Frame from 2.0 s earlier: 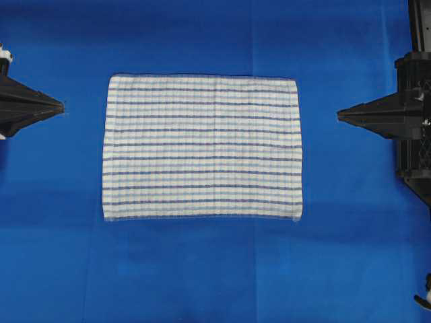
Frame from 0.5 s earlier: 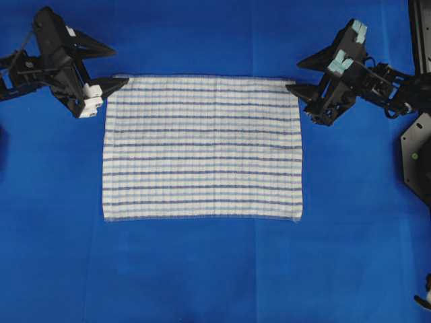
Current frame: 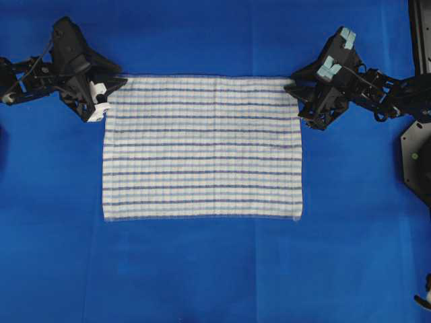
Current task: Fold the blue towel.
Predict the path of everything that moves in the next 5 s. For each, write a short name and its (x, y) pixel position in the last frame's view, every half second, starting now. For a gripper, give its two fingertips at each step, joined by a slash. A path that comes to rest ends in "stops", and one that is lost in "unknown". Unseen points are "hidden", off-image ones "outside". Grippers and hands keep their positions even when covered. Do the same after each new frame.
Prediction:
blue and white striped towel: (203, 147) (203, 147) (203, 145) (203, 158) (203, 171) (203, 176) stops
robot's left gripper: (120, 70)/(127, 82) (123, 78)/(125, 81) (121, 71)/(123, 75) (127, 94)/(128, 98) (115, 142)/(115, 147) (112, 183)/(111, 188) (120, 186)/(119, 195) (118, 163)/(113, 200) (121, 125)/(121, 161) (124, 134)/(126, 161) (126, 148)/(126, 151)
robot's right gripper: (287, 89)/(297, 75) (288, 86)/(290, 84) (287, 79)/(289, 76) (291, 95)/(292, 93) (293, 134)/(295, 131) (295, 175)/(296, 172) (294, 179)/(296, 172) (292, 191)/(298, 157) (286, 153)/(299, 122) (283, 152)/(296, 125) (288, 147)/(289, 145)

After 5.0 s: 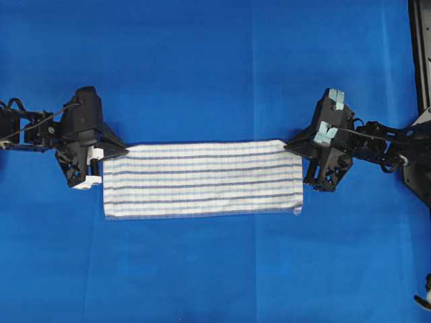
blue and white striped towel: (203, 179) (202, 177) (202, 166) (202, 151) (212, 144) (226, 139) (239, 134) (232, 132) (218, 131) (207, 136) (205, 136)
robot's left gripper: (126, 148)/(126, 151) (124, 145)/(125, 148) (118, 152)/(118, 155) (146, 187)/(146, 190) (225, 209)/(225, 213) (275, 217)/(276, 221) (264, 209)/(264, 213) (220, 204)/(220, 207) (214, 195)/(216, 219) (181, 178)/(181, 215) (165, 98)/(170, 135)
robot's right gripper: (288, 147)/(289, 145) (286, 146)/(287, 143) (291, 149)/(292, 147) (266, 97)/(267, 95) (252, 51)/(254, 49) (256, 36)/(258, 34) (239, 34)/(240, 32) (207, 34)/(209, 32) (201, 40)/(207, 30) (202, 49)/(221, 16) (238, 56)/(257, 22)

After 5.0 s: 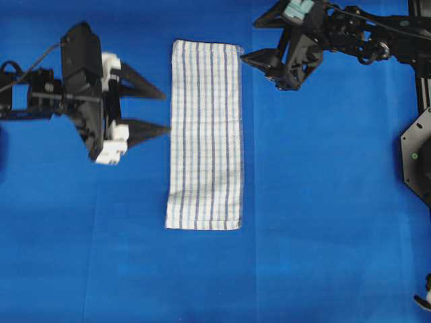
blue and white striped towel: (205, 136) (205, 136) (205, 136) (206, 135) (206, 132) (206, 130) (206, 138) (206, 155) (206, 165) (206, 171) (206, 176)
robot's left gripper: (164, 95)/(170, 132) (163, 70)/(172, 105) (173, 30)/(188, 60) (174, 28)/(190, 53) (182, 43)/(185, 47) (185, 42)/(187, 46) (188, 42)/(189, 46) (186, 84)/(187, 89) (183, 163)/(183, 167) (180, 190)/(180, 195) (182, 194)/(182, 199)
robot's right gripper: (239, 56)/(258, 22) (246, 59)/(265, 26) (233, 59)/(255, 32) (225, 63)/(248, 40) (232, 56)/(236, 51) (232, 53)/(235, 50) (233, 50)/(237, 46) (237, 91)/(240, 87) (238, 155)/(240, 150) (237, 179)/(239, 174) (238, 182)/(240, 176)

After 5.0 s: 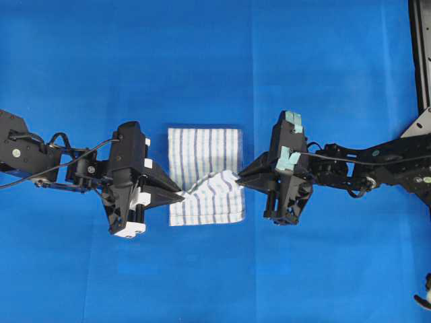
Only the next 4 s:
robot's left gripper: (182, 194)/(182, 199) (182, 178)/(181, 220) (174, 172)/(170, 217) (131, 136)/(121, 189) (74, 114)/(65, 167) (59, 120)/(50, 169) stops
robot's right gripper: (238, 182)/(240, 176) (233, 197)/(244, 161) (239, 196)/(244, 154) (292, 163)/(291, 113) (345, 166)/(340, 117) (347, 166)/(344, 121) stops

